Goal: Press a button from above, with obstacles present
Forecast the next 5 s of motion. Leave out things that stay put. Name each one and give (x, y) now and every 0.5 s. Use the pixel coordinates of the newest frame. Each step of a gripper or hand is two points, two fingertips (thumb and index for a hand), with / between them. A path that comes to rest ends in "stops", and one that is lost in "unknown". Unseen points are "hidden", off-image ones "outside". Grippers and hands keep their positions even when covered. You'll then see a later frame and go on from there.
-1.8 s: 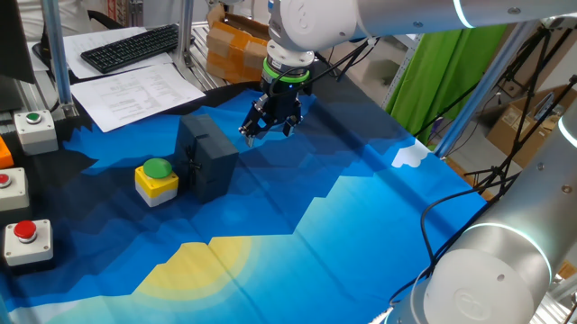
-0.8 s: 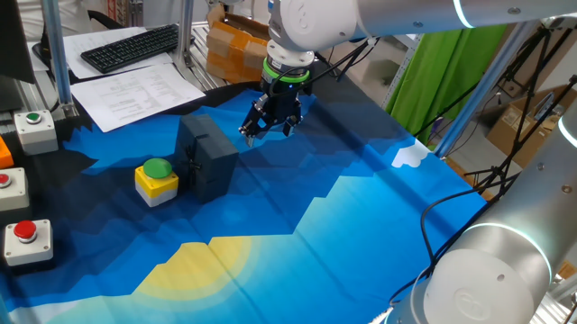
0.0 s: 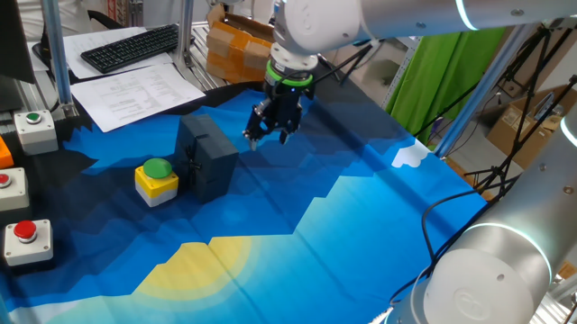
gripper: (251, 147)/(282, 142) (259, 152)/(271, 151) (262, 155)/(262, 155) (259, 158)/(259, 158) (253, 150)/(253, 150) (248, 142)/(248, 142) (248, 141)/(248, 141) (245, 138)/(245, 138) (230, 130)/(230, 130) (206, 137)/(206, 137) (200, 140)/(200, 140)

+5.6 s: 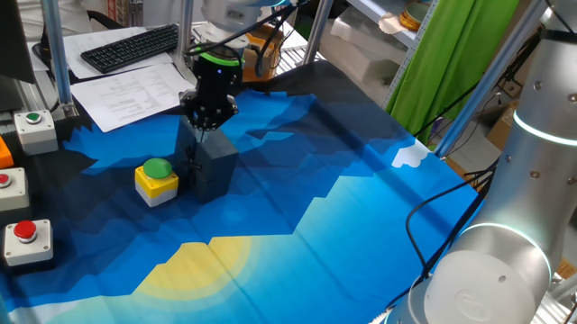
human hand: outside (68, 296)/(76, 303) (86, 301)/(93, 305) stops
gripper: (200, 140)/(200, 140) (200, 140)/(200, 140) (200, 140)/(200, 140) (198, 140)/(198, 140) (169, 142)/(169, 142) (157, 149)/(157, 149) (153, 156)/(153, 156) (156, 157)/(156, 157) (154, 163)/(154, 163) (154, 163)/(154, 163) (156, 151)/(156, 151)

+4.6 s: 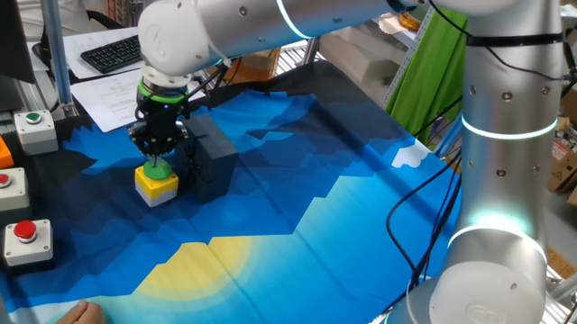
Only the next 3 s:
gripper: (154, 163)/(154, 163) (157, 150)/(157, 150) (160, 145)/(160, 145) (177, 134)/(177, 134) (207, 117)/(207, 117) (232, 125)/(232, 125) (241, 138)/(241, 138)

